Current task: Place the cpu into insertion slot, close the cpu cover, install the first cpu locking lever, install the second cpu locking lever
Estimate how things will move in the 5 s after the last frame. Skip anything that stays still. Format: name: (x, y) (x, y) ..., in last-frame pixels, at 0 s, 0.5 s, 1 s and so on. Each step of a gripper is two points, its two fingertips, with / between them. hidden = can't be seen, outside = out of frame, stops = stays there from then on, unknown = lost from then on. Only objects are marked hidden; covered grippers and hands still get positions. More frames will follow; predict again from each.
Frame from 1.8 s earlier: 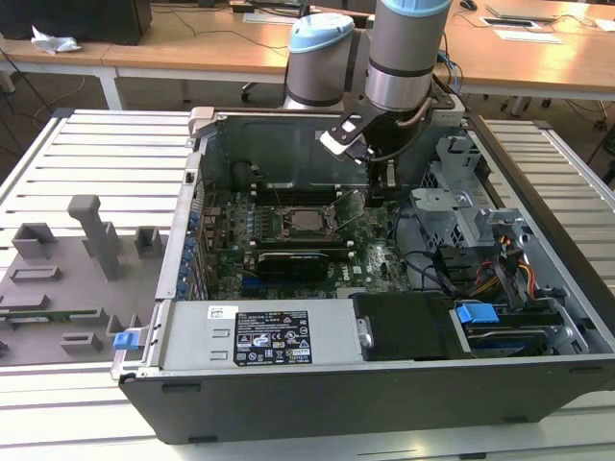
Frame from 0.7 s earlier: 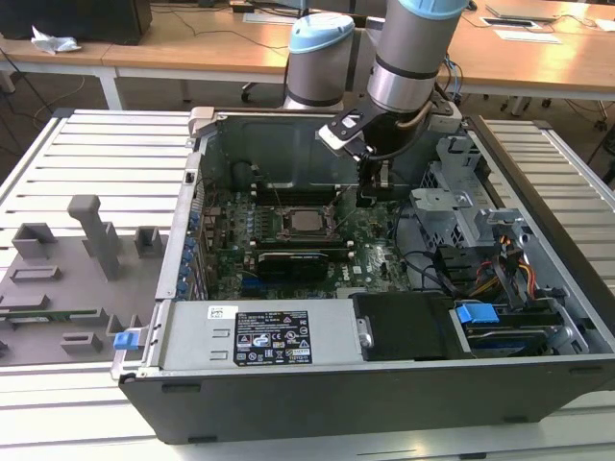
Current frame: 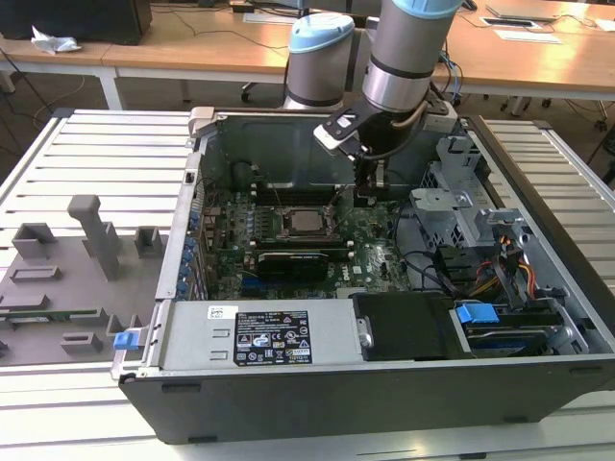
metal cpu cover: (340, 207) (335, 207) (328, 209) (315, 217) (310, 220) stops
gripper: (358, 206)/(358, 205) (351, 205)/(351, 205) (342, 204)/(342, 204) (337, 203)/(337, 203) (327, 204)/(327, 204) (318, 206)/(318, 206) (313, 209)/(312, 209) (309, 212)/(309, 211) stops

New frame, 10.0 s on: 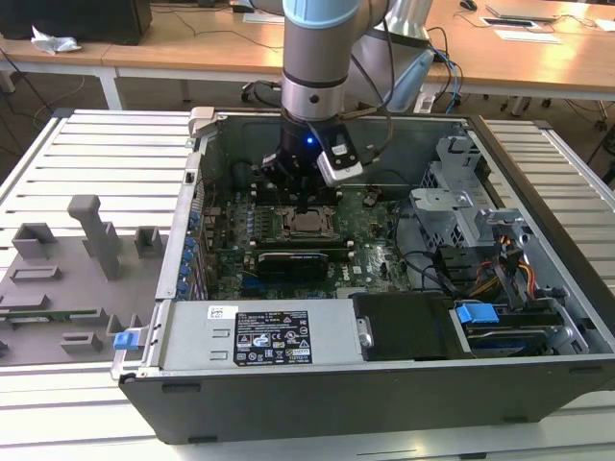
gripper: (302, 212)/(302, 212) (299, 216)/(299, 216) (296, 218)/(296, 218) (294, 220)/(293, 219) (293, 222)/(292, 222) (292, 224)/(292, 224) (291, 225)/(291, 225) (291, 225)/(291, 225) (292, 222)/(291, 222) (293, 219)/(292, 219) (302, 220)/(302, 220)

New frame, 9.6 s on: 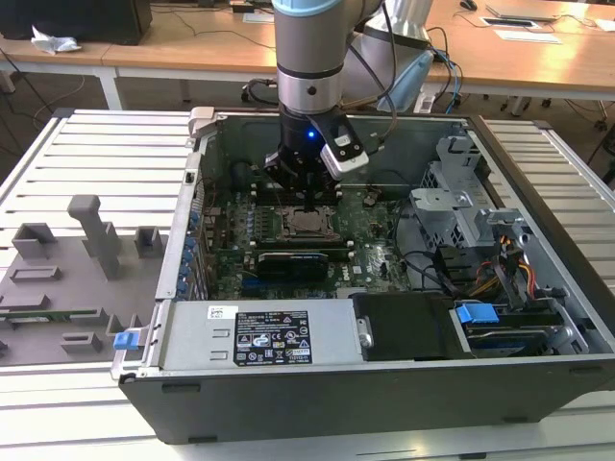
gripper: (310, 209)/(310, 209) (308, 209)/(308, 209) (300, 208)/(300, 208) (294, 207)/(294, 208) (294, 203)/(294, 203) (294, 201)/(294, 201) (286, 201)/(286, 201) (273, 200)/(272, 200) (266, 195)/(266, 195) (263, 189)/(263, 189) (263, 183)/(262, 183)

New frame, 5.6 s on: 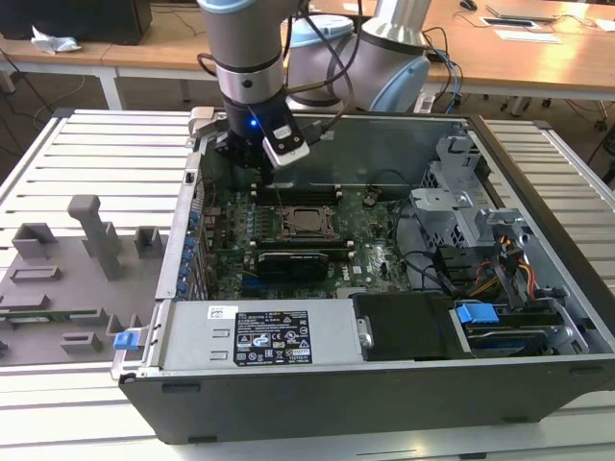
metal cpu locking lever: (278, 195) (286, 195) (299, 198) stops
gripper: (269, 183)/(268, 183) (279, 183)/(279, 183) (293, 184)/(292, 184) (306, 185)/(305, 185) (307, 186)/(307, 186) (311, 187)/(311, 187) (310, 191)/(310, 191) (310, 194)/(310, 194) stops

